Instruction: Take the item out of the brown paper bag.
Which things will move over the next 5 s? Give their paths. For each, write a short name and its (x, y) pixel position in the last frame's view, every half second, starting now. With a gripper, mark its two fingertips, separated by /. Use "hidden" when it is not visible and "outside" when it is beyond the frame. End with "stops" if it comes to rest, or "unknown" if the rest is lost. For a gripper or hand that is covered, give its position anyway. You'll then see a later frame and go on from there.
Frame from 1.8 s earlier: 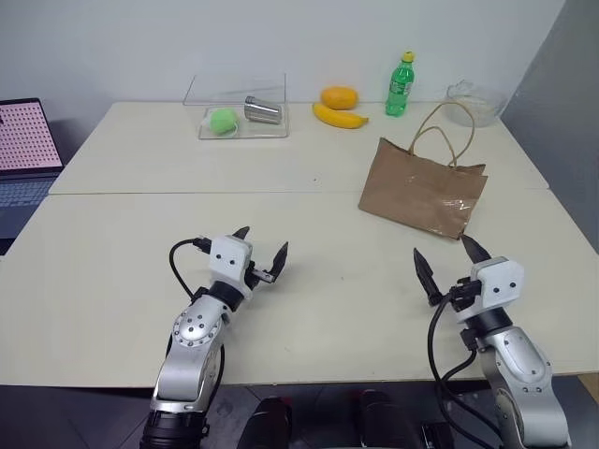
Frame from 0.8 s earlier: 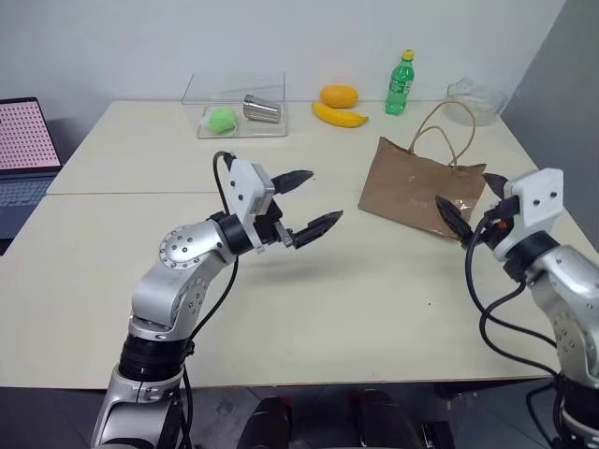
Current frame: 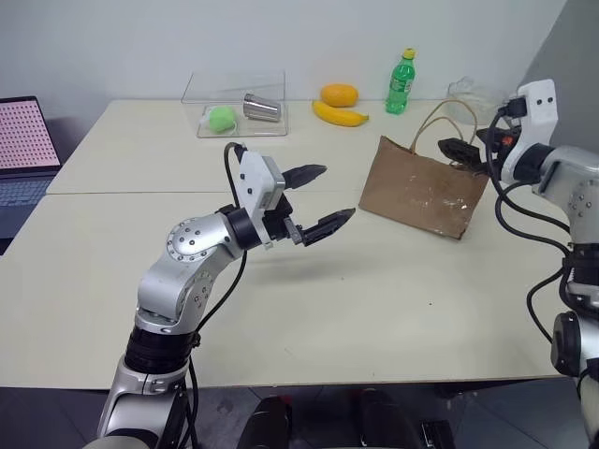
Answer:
brown paper bag: (422, 186) (423, 186) (420, 178) (388, 160) (332, 163) (309, 177) (312, 184) (316, 188) (318, 188) (317, 188) (313, 196)
left gripper: (327, 167)/(356, 209) (329, 167)/(358, 209) (311, 172)/(343, 207) (280, 181)/(318, 207) (260, 186)/(304, 209) (241, 191)/(287, 211) (234, 192)/(281, 212) (244, 189)/(288, 209) (255, 146)/(274, 156) (267, 125)/(270, 129) (273, 153)/(276, 158)
right gripper: (438, 143)/(475, 133) (445, 128)/(460, 122) (439, 103)/(443, 100) (396, 71)/(399, 67) (330, 73)/(334, 69) (299, 94)/(303, 90) (300, 119)/(312, 101) (327, 167)/(348, 136) (350, 227)/(380, 197) (356, 248)/(392, 217) (361, 249)/(398, 219)

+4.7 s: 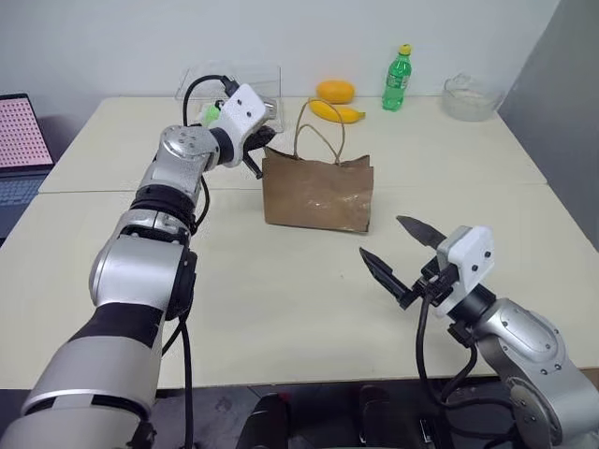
brown paper bag: (317, 188) (310, 201) (302, 220) (304, 252) stops
left gripper: (272, 129)/(276, 134) (273, 169)/(276, 175) (269, 216)/(270, 223) (267, 271)/(262, 287) (269, 291)/(257, 322) (278, 297)/(267, 326) (294, 304)/(283, 333) (296, 307)/(285, 324) (291, 324)/(287, 328) (298, 321)/(288, 343) (295, 326)/(285, 347)
right gripper: (359, 248)/(397, 217) (363, 250)/(399, 220) (364, 254)/(400, 224) (357, 288)/(386, 253) (347, 335)/(368, 293) (345, 344)/(364, 301) (347, 340)/(368, 299) (350, 342)/(371, 301) (352, 351)/(372, 308) stops

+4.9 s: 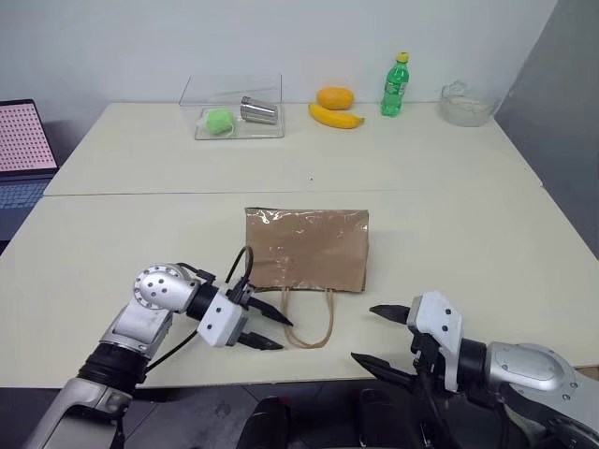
brown paper bag: (307, 253) (309, 253) (309, 253) (309, 253) (309, 253) (309, 253) (310, 250) (313, 241) (314, 238) (317, 234) (318, 229)
left gripper: (294, 326)/(284, 347) (298, 327)/(288, 349) (301, 326)/(292, 347) (304, 323)/(295, 343) (305, 316)/(295, 337) (308, 314)/(298, 336) (316, 292)/(312, 301) (324, 262)/(323, 269) (326, 256)/(325, 262) (327, 216)/(328, 221) (331, 153)/(332, 158)
right gripper: (351, 353)/(369, 310) (352, 354)/(370, 310) (352, 353)/(370, 308) (353, 354)/(370, 311) (353, 355)/(371, 311) (354, 354)/(372, 310) (354, 354)/(372, 309) (322, 358)/(332, 306) (300, 345)/(307, 312) (309, 329)/(313, 320) (315, 323)/(317, 320)

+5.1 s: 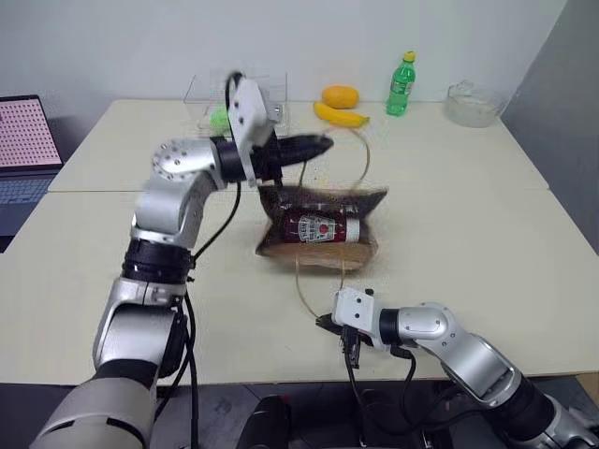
brown paper bag: (318, 228) (317, 225) (319, 229) (320, 234) (321, 236) (323, 239) (324, 234) (323, 232) (319, 225) (322, 214) (316, 209)
ketchup bottle: (319, 227) (318, 226) (317, 229) (316, 233) (318, 234) (320, 237) (324, 239) (319, 239) (322, 215) (409, 112) (459, 209)
left gripper: (332, 140)/(332, 145) (330, 152)/(330, 156) (342, 173)/(342, 178) (343, 176)/(343, 181) (342, 171)/(342, 175) (343, 168)/(343, 173) (338, 167)/(338, 172) (331, 165)/(331, 170) (323, 158)/(323, 163) (321, 155)/(321, 159) (320, 152)/(320, 156)
right gripper: (315, 323)/(317, 319) (326, 313)/(329, 300) (362, 327)/(368, 285) (343, 296)/(350, 253) (309, 258)/(315, 224) (316, 259)/(320, 223) (323, 255)/(326, 225) (320, 257)/(322, 224) (318, 245)/(327, 201) (391, 161)/(419, 118) (457, 233)/(473, 202)

